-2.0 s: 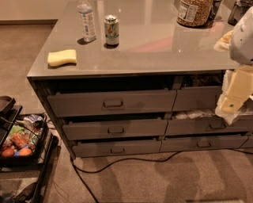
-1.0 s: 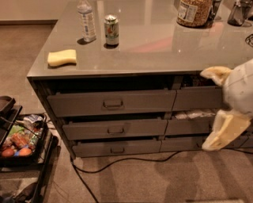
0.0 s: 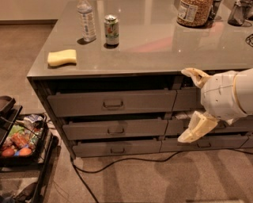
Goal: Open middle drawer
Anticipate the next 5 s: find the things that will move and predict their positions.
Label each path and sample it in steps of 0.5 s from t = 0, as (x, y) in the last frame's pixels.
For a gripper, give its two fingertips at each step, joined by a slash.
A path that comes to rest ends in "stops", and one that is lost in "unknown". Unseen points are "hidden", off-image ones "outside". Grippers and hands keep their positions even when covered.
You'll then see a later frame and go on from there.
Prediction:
white robot gripper with yellow fingers: (182, 71)/(179, 140) (177, 83)/(178, 142) (177, 95)/(177, 147) (174, 103)/(172, 151) (174, 106)/(171, 153) (165, 110)/(165, 154) (158, 115)/(158, 155) (154, 118)/(152, 156) (149, 118)/(150, 155) (147, 116)/(150, 154) (146, 117)/(149, 153)

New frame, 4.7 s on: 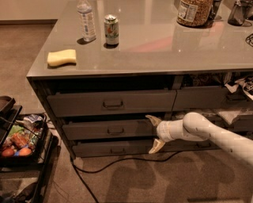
white robot gripper with yellow fingers: (146, 116)/(149, 153) (145, 118)/(149, 154) (145, 118)/(149, 153) (143, 118)/(149, 154) (140, 119)/(149, 153) (140, 119)/(149, 153) (138, 119)/(149, 151) stops

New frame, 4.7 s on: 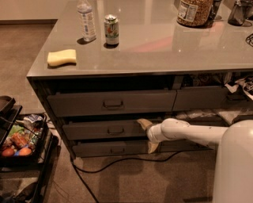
white robot gripper with yellow fingers: (137, 120)/(150, 153) (136, 118)/(148, 149) (135, 116)/(146, 146) (136, 115)/(147, 144) (136, 115)/(146, 143) (136, 115)/(146, 142) (136, 117)/(143, 138) (136, 118)/(141, 134) stops

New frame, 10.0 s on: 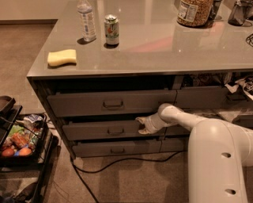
white robot gripper with yellow fingers: (136, 118)/(139, 131) (136, 118)/(139, 131) (136, 118)/(139, 131) (136, 118)/(144, 140) (136, 118)/(145, 143) (136, 118)/(145, 143) (136, 118)/(144, 143) (135, 118)/(144, 144) (135, 118)/(144, 144) (135, 119)/(144, 143) (136, 124)/(143, 144)

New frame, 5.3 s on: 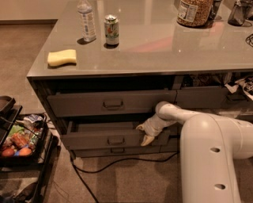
gray drawer with handle: (115, 134) (115, 135) (115, 136) (115, 137) (115, 138) (115, 139) stops
white robot gripper with yellow fingers: (136, 128)/(142, 145) (137, 129)/(143, 147) (137, 131)/(144, 149) (137, 133)/(142, 149) (138, 135)/(141, 147) (137, 135)/(143, 152) (136, 132)/(147, 159) (135, 126)/(148, 160) (134, 126)/(147, 160) (134, 129)/(146, 161) (133, 133)/(145, 162)

